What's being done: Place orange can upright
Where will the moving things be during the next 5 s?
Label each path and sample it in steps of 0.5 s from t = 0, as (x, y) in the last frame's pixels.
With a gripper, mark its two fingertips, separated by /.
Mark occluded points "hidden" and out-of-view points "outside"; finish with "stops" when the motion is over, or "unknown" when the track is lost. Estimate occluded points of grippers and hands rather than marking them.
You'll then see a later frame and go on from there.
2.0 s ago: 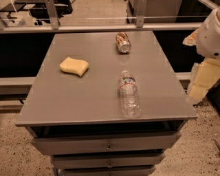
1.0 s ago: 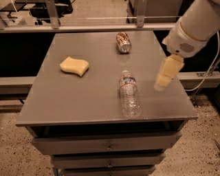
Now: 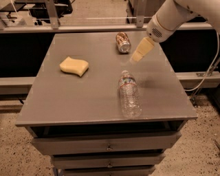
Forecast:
orange can: (123, 43) (123, 43) (123, 43) (123, 43) (123, 43) (123, 43) (123, 43) (126, 40) (128, 33) (131, 25) (132, 24)
robot gripper: (132, 62)/(136, 55) (122, 54)/(129, 47) (107, 41)/(120, 34) (106, 41)/(129, 34) (105, 40)/(137, 33) (107, 43)/(136, 38) (109, 45)/(134, 41) (117, 43)/(133, 39) (121, 34)/(136, 31) (124, 26)/(136, 23) (125, 25)/(134, 20)

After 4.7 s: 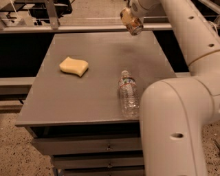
orange can: (132, 22) (133, 25) (130, 29) (125, 34) (122, 37) (120, 41) (121, 43) (122, 45) (122, 47) (125, 50) (125, 51)
robot gripper: (125, 23)/(135, 19) (126, 26)/(134, 20) (123, 30)/(130, 23) (119, 35)/(125, 27) (117, 39)/(121, 30) (116, 42)/(120, 34) (117, 44)/(121, 35) (118, 46)/(123, 37) (119, 48)/(123, 39) (121, 54)/(126, 43) (129, 54)/(137, 38)

